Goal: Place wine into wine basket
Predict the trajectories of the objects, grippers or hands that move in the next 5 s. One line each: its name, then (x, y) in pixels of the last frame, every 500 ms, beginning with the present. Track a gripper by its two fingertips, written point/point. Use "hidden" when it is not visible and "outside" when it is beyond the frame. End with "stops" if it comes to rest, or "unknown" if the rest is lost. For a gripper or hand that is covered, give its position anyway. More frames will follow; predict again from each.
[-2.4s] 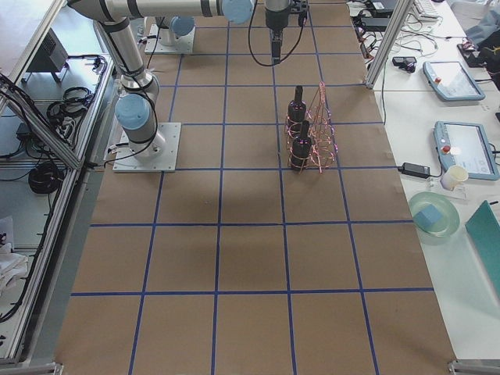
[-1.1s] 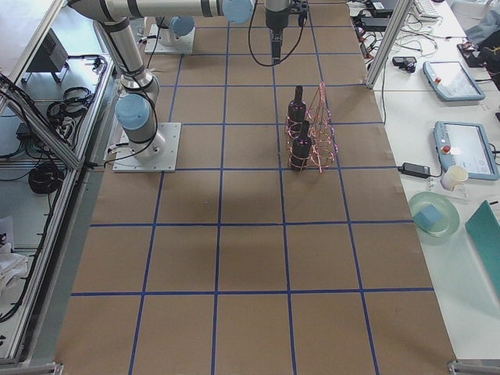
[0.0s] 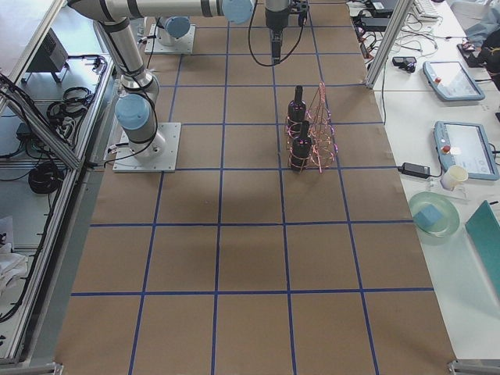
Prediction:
dark wine bottle: hidden hidden hidden hidden (253, 37) (250, 38) (247, 40) stops
robot's left gripper: outside outside outside/(276, 1) (260, 10)/(261, 14) (252, 15)/(253, 19) (249, 16)/(249, 20) (248, 18)/(248, 21) (247, 13)/(247, 20) outside/(253, 4) outside outside
robot's right gripper: (278, 48)/(277, 64) (278, 48)/(277, 64) (278, 48)/(277, 64) (278, 48)/(277, 64) (278, 48)/(277, 64) (278, 48)/(277, 64) (278, 47)/(277, 64) (279, 48)/(277, 64) (279, 43)/(278, 59) (276, 22)/(274, 39) (265, 7)/(262, 21)

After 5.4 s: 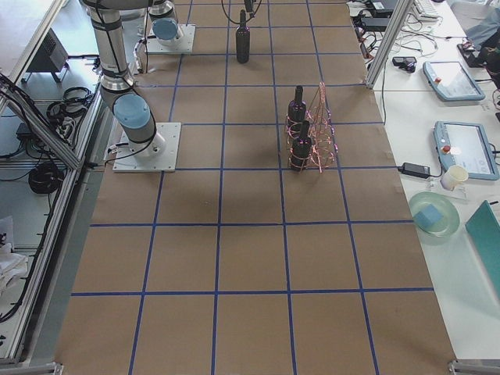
dark wine bottle: (243, 41) (243, 41) (243, 41) (243, 41) (243, 41) (243, 41) (243, 40) (242, 38) (242, 40) (239, 54) (245, 69)
robot's right gripper: (255, 4)/(253, 18) (247, 4)/(247, 18) (243, 6)/(245, 19) (241, 9)/(243, 21) (242, 13)/(243, 25) (243, 17)/(243, 26) (241, 20)/(242, 24) (241, 18)/(242, 22) (241, 16)/(241, 21) (239, 27)/(240, 32) (242, 52)/(245, 57)

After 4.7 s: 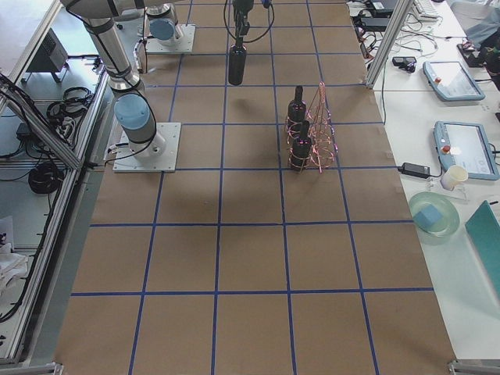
dark wine bottle: (237, 61) (251, 77) (265, 92) (278, 105) (290, 109) (301, 112) (304, 118) (302, 123) (302, 125) stops
robot's right gripper: (238, 39)/(240, 44) (247, 62)/(251, 67) (256, 80)/(260, 85) (281, 79)/(286, 84) (303, 83)/(308, 88) (305, 87)/(310, 93) (304, 93)/(308, 99) (303, 99)/(307, 105) (302, 99)/(307, 105) (299, 92)/(307, 103) (280, 71)/(288, 83)

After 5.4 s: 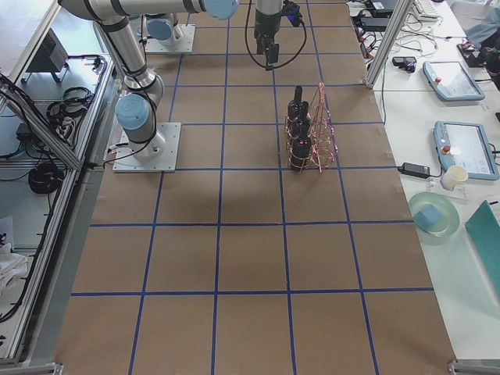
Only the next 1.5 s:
robot's right gripper: (260, 56)/(268, 71) (259, 51)/(265, 67) (267, 49)/(273, 64) (269, 48)/(271, 64)

